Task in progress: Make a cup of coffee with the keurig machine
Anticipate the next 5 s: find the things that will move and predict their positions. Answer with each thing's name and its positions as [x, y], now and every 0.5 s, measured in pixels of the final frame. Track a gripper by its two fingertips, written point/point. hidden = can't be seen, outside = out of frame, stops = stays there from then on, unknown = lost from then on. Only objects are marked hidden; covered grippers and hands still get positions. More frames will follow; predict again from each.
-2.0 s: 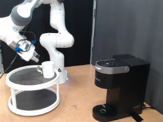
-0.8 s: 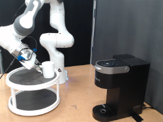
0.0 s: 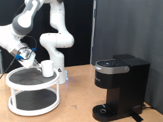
white mug with green-taped handle: [47, 69] [45, 60] [49, 59] [60, 64] [69, 68] [75, 71] [77, 77] [78, 87] [80, 93] [87, 96] [94, 99]
gripper: [39, 67]/[39, 67] [37, 59]/[37, 59] [41, 58]/[41, 58] [50, 62]/[50, 62] [62, 66]/[62, 66] [66, 67]/[66, 67] [68, 74]/[68, 74] [69, 83]/[69, 83] [71, 88]/[71, 89] [77, 91]/[77, 91] [86, 94]/[86, 94]

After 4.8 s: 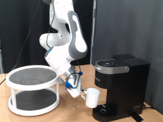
white mug with green-taped handle: [92, 98] [98, 101] [101, 103] stops
gripper: [83, 93]/[83, 93] [89, 96]/[89, 96] [92, 99]/[92, 99] [93, 99]/[93, 100] [92, 98]/[92, 102] [87, 93]/[88, 100] [83, 89]/[84, 96] [90, 77]/[92, 83] [91, 66]/[94, 71] [92, 53]/[95, 57] [92, 44]/[95, 46]

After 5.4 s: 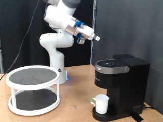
gripper: [95, 40]/[98, 40] [94, 42]/[100, 40] [94, 41]/[103, 38] [99, 37]/[111, 37] [101, 44]/[113, 45] [102, 51]/[112, 53] [105, 58]/[106, 58] [105, 61]/[105, 61] [107, 63]/[107, 63] stops

